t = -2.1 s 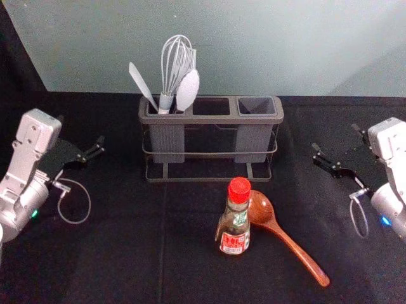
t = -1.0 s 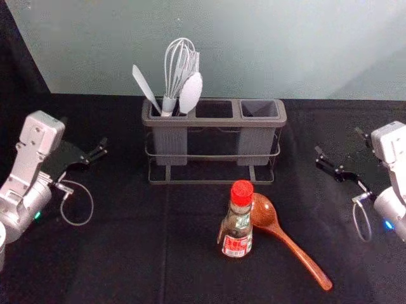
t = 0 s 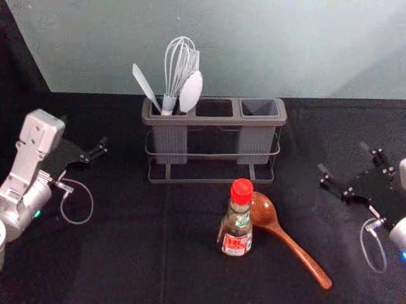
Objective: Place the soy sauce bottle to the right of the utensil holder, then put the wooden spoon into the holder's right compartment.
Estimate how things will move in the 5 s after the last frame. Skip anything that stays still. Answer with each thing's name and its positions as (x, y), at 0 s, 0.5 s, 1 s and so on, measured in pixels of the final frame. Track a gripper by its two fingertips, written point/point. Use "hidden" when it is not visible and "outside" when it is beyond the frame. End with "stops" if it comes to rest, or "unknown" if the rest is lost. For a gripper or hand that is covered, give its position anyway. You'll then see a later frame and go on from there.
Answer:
soy sauce bottle with red cap: (235, 220) (235, 220) (235, 220) (235, 220) (235, 220) (235, 220) (248, 211) (272, 196) (301, 187) (315, 176) (318, 164)
robot's right gripper: (321, 174)/(359, 153) (303, 197)/(341, 171) (274, 214)/(310, 185) (244, 218)/(278, 186) (223, 213)/(257, 182) (218, 205)/(248, 179) (227, 194)/(240, 182) (264, 172)/(279, 161) (299, 163)/(314, 153) (314, 152)/(328, 144) (314, 140)/(328, 133)

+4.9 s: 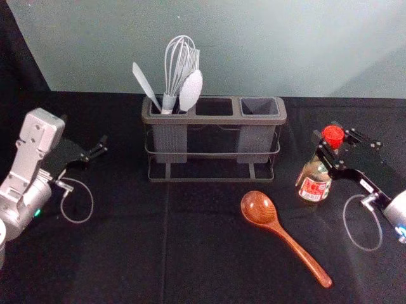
soy sauce bottle with red cap: (319, 167) (314, 153) (308, 146) (301, 144) (296, 143) stops
robot's right gripper: (316, 143)/(330, 135) (310, 129)/(324, 122) (306, 119)/(319, 113) (299, 117)/(312, 111) (293, 115)/(315, 106) (300, 107)/(335, 93) (273, 151)/(311, 130) (255, 187)/(293, 165) (252, 190)/(289, 168) (252, 190)/(289, 168) (250, 202)/(286, 180)

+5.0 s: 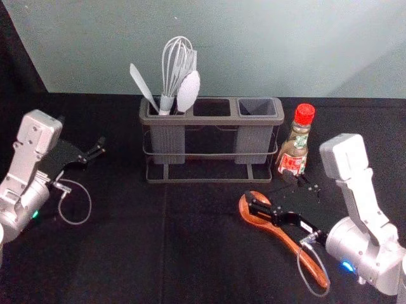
wooden spoon: (279, 232) (279, 232) (279, 232) (279, 232) (279, 233) (278, 233) (279, 232) (280, 230) (284, 216) (290, 190) (300, 164)
robot's right gripper: (250, 202)/(286, 180) (251, 225)/(284, 200) (246, 228)/(277, 202) (243, 228)/(275, 206) (241, 229)/(273, 208) (242, 231)/(273, 209) (242, 230)/(272, 209) (245, 226)/(271, 208) (252, 211)/(279, 193) (255, 186)/(286, 167) (270, 153)/(305, 134)

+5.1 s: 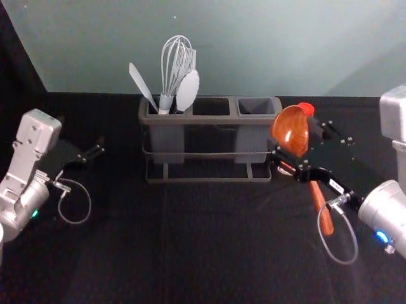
wooden spoon: (302, 159) (303, 160) (303, 163) (292, 120) (281, 78) (270, 35) (263, 44) (256, 53) (251, 66) (248, 81) (248, 89)
robot's right gripper: (272, 150)/(308, 131) (273, 151)/(309, 132) (273, 151)/(308, 132) (266, 130)/(302, 110) (253, 62)/(290, 39) (244, 20)/(279, 2) (237, 7)/outside (229, 25)/(260, 13) (231, 50)/(261, 37) (231, 66)/(260, 54) (232, 75)/(261, 63)

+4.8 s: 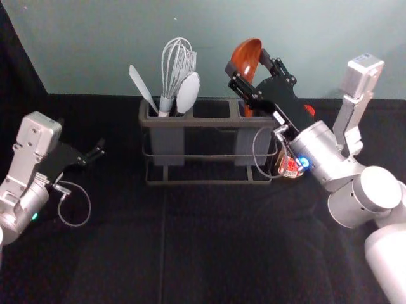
wooden spoon: (247, 87) (248, 92) (248, 97) stops
robot's right gripper: (231, 71)/(260, 59) (233, 75)/(264, 63) (242, 54)/(279, 41) (298, 27)/(344, 10) (357, 30)/outside (376, 61)/outside (363, 110)/outside (347, 132)/(388, 118) (341, 136)/(380, 121) stops

